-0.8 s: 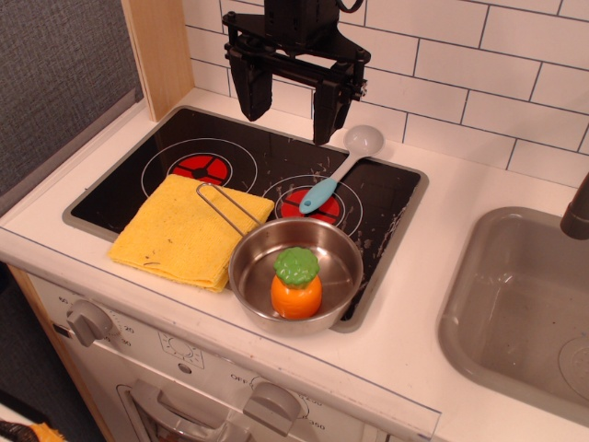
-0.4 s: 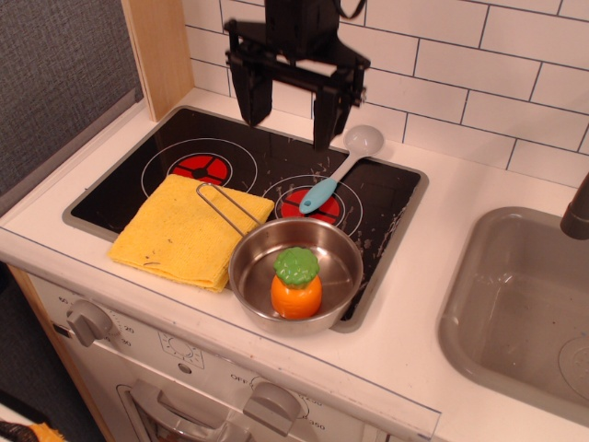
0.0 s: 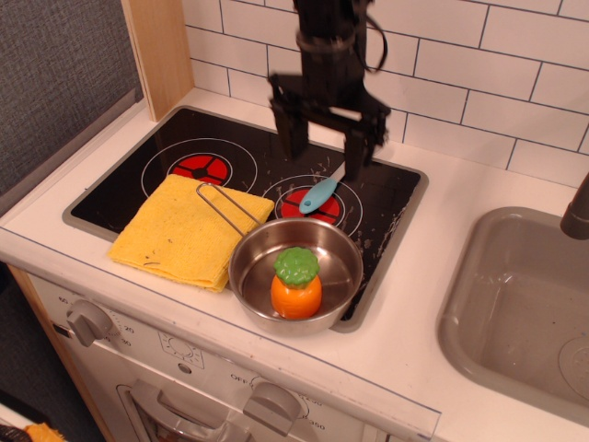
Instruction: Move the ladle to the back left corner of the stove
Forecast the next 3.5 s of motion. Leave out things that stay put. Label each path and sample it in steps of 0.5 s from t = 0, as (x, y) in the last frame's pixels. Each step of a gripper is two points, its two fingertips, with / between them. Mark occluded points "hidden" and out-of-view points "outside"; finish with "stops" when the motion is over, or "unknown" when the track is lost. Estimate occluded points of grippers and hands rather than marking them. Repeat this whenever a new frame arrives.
grey ladle with blue handle: (342, 168) (342, 168) (345, 172) (330, 161) (273, 142) (207, 123) (189, 132) (186, 138)
black robot gripper: (293, 156)/(353, 180) (301, 184)/(350, 203) (310, 193)/(341, 207) (297, 181)/(322, 192) (239, 162)/(263, 173) (174, 144)/(196, 155) (154, 145)/(186, 157) (142, 117)/(186, 136)

